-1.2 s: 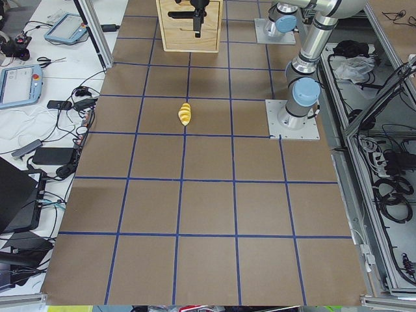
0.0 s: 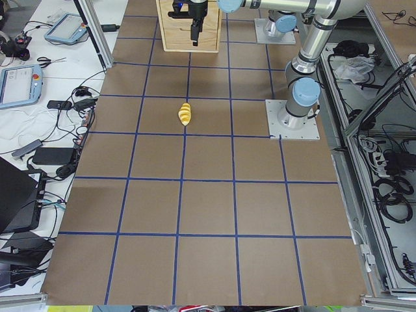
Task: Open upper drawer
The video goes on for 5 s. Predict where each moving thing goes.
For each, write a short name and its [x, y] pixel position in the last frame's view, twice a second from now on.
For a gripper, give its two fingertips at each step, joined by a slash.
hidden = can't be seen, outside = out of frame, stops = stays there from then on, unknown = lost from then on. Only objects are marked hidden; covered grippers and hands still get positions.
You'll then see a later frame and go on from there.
black robot gripper: [195, 45]/[195, 44] [190, 40]/[190, 39] [185, 35]/[185, 34] [184, 33]/[184, 31] [186, 32]/[186, 31] [187, 32]/[187, 31] [188, 32]/[188, 31] [187, 33]/[187, 32] [186, 34]/[186, 33] [185, 36]/[185, 34] [184, 37]/[184, 36]

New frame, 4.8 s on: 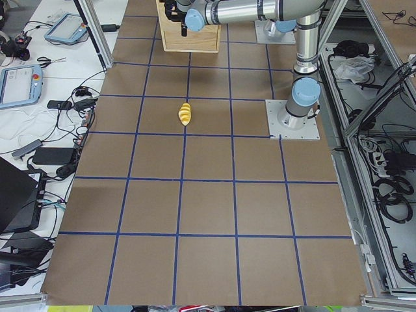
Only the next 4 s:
wooden drawer with black handle: [189, 7] [189, 10] [189, 12] [189, 16] [188, 20] [188, 23] [188, 26] [188, 28] [188, 30]
black robot gripper: [184, 36]/[184, 35] [183, 39]/[183, 38] [183, 42]/[183, 40] [182, 46]/[182, 45] [182, 50]/[182, 49] [181, 54]/[181, 52] [181, 56]/[181, 55] [181, 59]/[181, 58] [184, 54]/[184, 53]

